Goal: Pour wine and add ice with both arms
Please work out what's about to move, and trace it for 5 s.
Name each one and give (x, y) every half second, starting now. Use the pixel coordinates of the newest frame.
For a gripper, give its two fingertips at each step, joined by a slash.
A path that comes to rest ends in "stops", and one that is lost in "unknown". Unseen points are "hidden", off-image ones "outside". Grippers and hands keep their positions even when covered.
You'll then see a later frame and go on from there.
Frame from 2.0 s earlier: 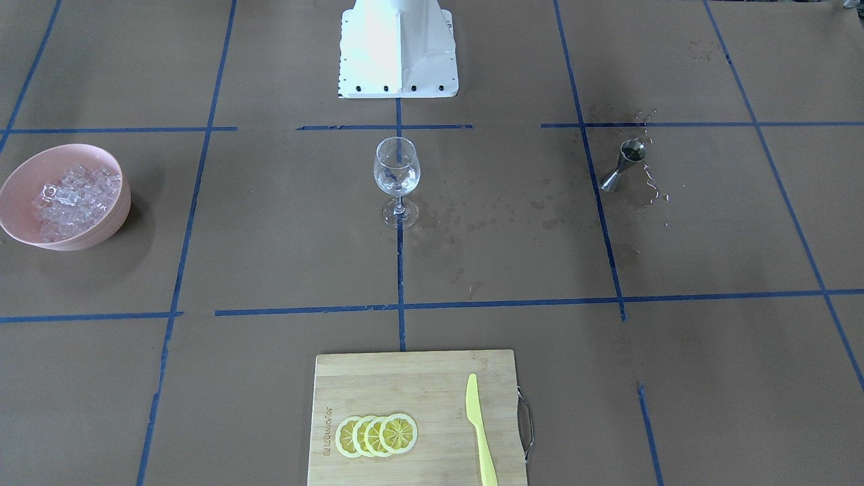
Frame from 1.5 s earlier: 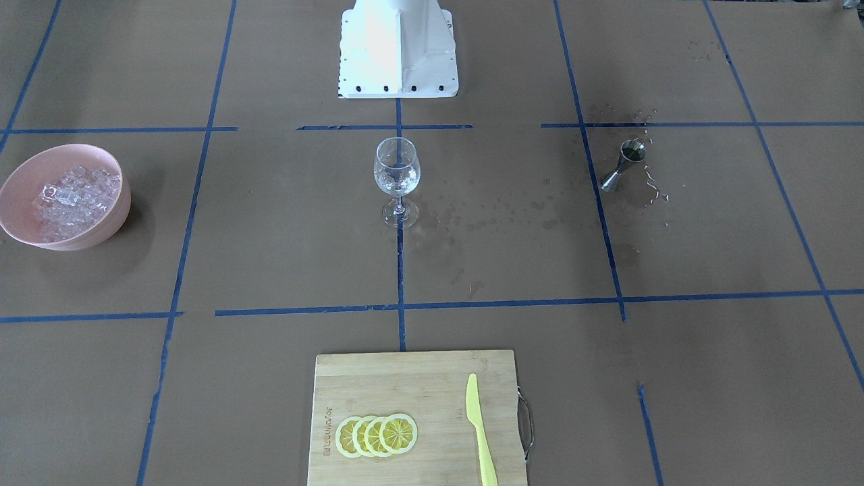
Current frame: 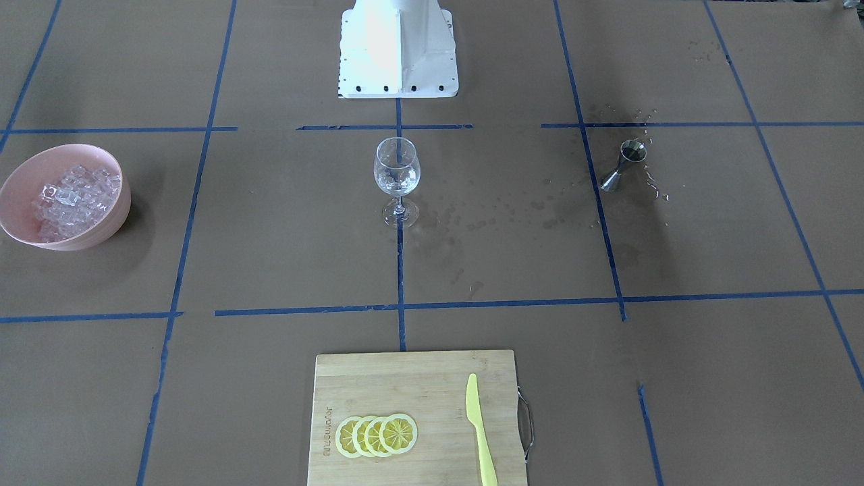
robot's left gripper: outside outside/(827, 156) (794, 190)/(735, 170) (716, 182)/(662, 167) (672, 161)/(623, 150) (661, 161)/(616, 152) (648, 165)/(604, 156) (637, 172)/(601, 165) (631, 176)/(604, 171) (631, 177)/(609, 173) (629, 177)/(612, 174)

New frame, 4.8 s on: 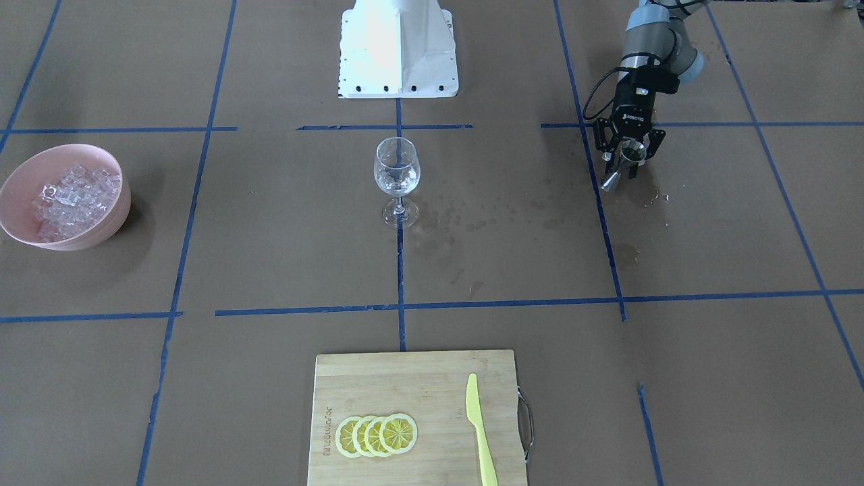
steel jigger: (624, 165) (626, 159) (627, 154) (629, 149) (587, 149) (544, 149) (502, 150) (466, 150) (433, 150) stops
robot's left gripper: (631, 177)/(610, 173) (626, 176)/(617, 174) (629, 172)/(620, 170) (631, 161)/(620, 159) (589, 160)/(578, 158) (548, 167)/(536, 166) (507, 165)/(496, 165) (459, 164)/(449, 165) (439, 163)/(430, 164) stops

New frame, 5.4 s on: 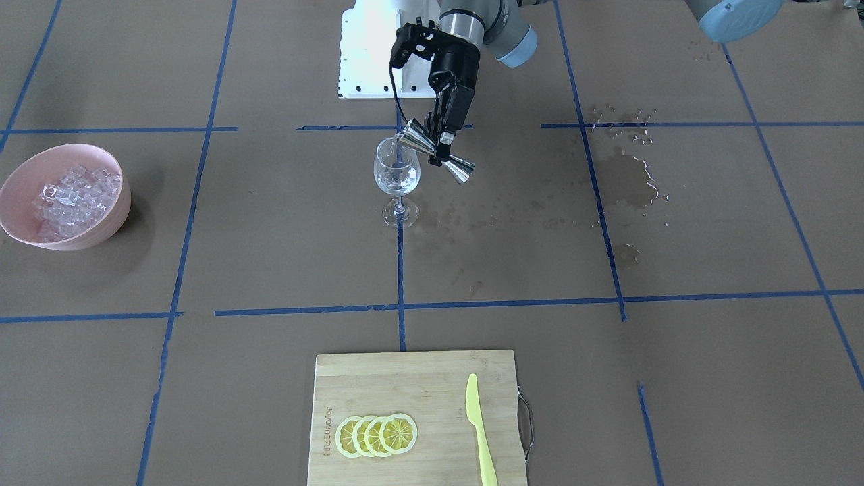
steel jigger: (436, 151) (442, 149) (449, 147) (454, 145) (456, 141) (463, 139) (524, 152) (578, 160) (608, 153) (637, 145) (654, 145)
robot's left gripper: (445, 161)/(440, 165) (453, 160)/(450, 165) (462, 157)/(460, 163) (459, 152)/(458, 159) (454, 151)/(453, 158) (468, 148)/(465, 154) (514, 161)/(507, 166) (590, 170)/(582, 175) (656, 160)/(646, 164) (659, 151)/(648, 151) (654, 162)/(643, 158)

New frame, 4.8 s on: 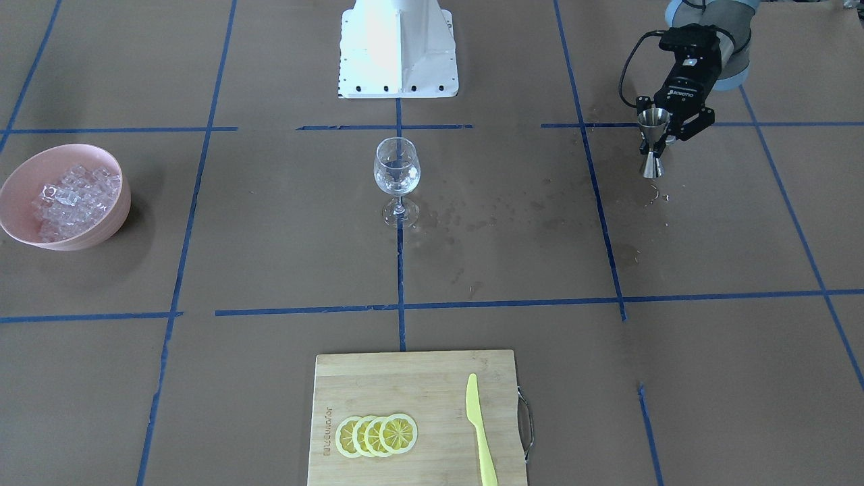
steel jigger: (653, 140) (655, 150) (656, 159) (654, 168) (644, 173) (634, 176) (625, 174) stops
robot's left gripper: (654, 155)/(643, 152) (654, 168)/(644, 163) (652, 174)/(643, 169) (650, 184)/(641, 179) (637, 190)/(628, 186) (625, 188)/(616, 184) (620, 187)/(611, 183) (617, 186)/(608, 182) (618, 186)/(604, 179) (634, 186)/(595, 165) (642, 180)/(601, 160)

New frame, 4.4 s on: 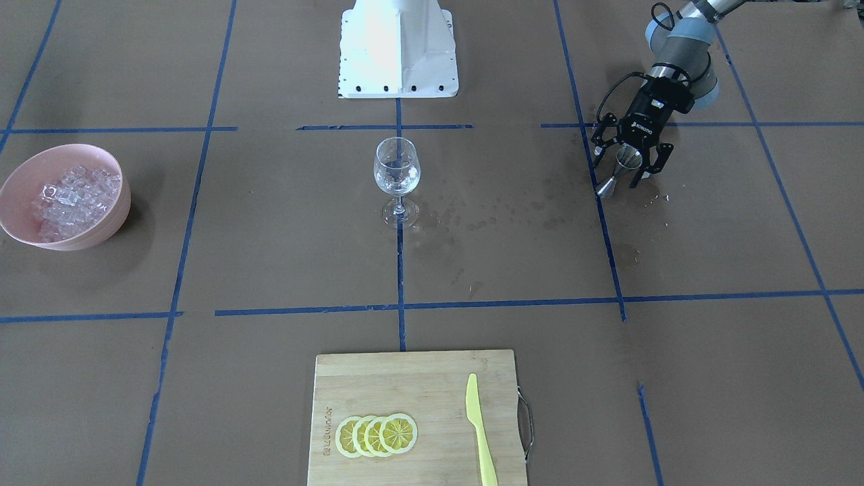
robot's left gripper: (628, 187)/(596, 170) (640, 183)/(599, 163) (644, 172)/(601, 150) (652, 162)/(607, 139) (702, 190)/(650, 165) (800, 228)/(736, 202) outside/(821, 215) outside/(855, 210) outside/(860, 177) outside outside

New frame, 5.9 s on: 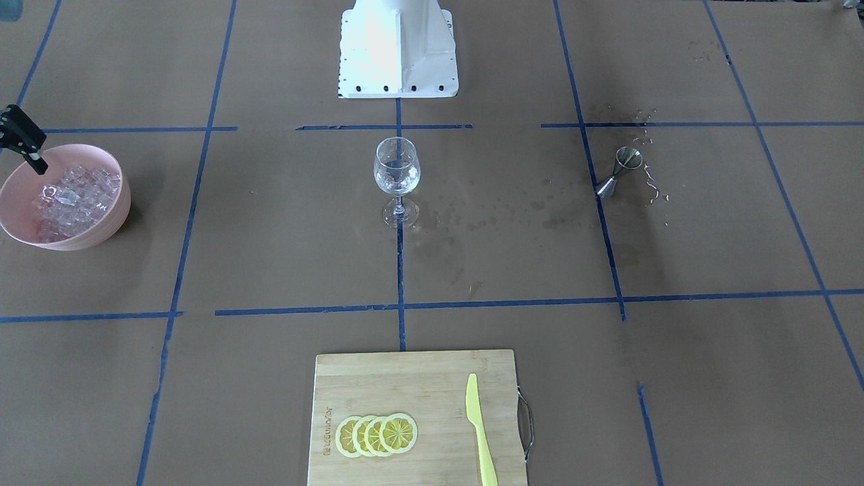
clear ice cube: (66, 197) (66, 197) (66, 197) (66, 197) (66, 197) (80, 189) (101, 176) (122, 163) (255, 131) (337, 130) (393, 134)
robot's right gripper: (45, 173)/outside (79, 184)/(33, 187) (83, 192)/(47, 193) (85, 193)/(54, 195) (82, 197)/(59, 199) (81, 196)/(65, 198) (98, 175)/(81, 177) (167, 157)/(150, 159) (278, 128)/(261, 129) (382, 135)/(365, 135) (404, 137)/(388, 136)

